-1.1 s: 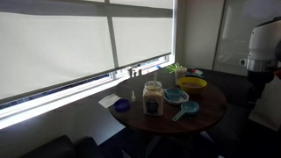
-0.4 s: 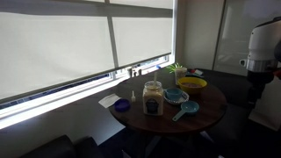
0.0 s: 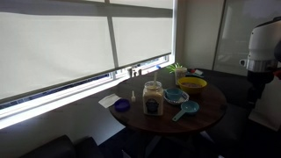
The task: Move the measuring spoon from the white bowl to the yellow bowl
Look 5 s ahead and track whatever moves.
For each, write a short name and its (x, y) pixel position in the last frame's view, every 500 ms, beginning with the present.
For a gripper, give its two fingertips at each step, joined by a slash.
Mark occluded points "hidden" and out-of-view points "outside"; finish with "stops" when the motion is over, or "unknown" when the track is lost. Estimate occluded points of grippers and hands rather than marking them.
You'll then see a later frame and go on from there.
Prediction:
blue measuring cup: (173, 93) (173, 93) (173, 93) (173, 93) (173, 93) (173, 93) (173, 93) (173, 93) (172, 93) (170, 92) (168, 85)
gripper: (257, 98)/(251, 106) (246, 88)/(238, 95) (226, 68)/(219, 73) (223, 67)/(217, 72) (215, 62)/(208, 66) (198, 74)/(189, 76) (192, 81)/(182, 84) (190, 85)/(179, 85) (183, 91)/(173, 90) (177, 93)/(174, 92) (174, 86)/(174, 86)

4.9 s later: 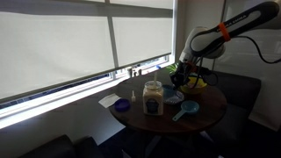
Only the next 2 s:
blue measuring cup: (167, 91) (172, 71) (190, 80) (197, 81) (196, 83)
gripper: (175, 91)/(175, 91) (179, 74)/(178, 73) (199, 82)/(198, 82) (207, 84)/(205, 83) (204, 76)/(195, 72)

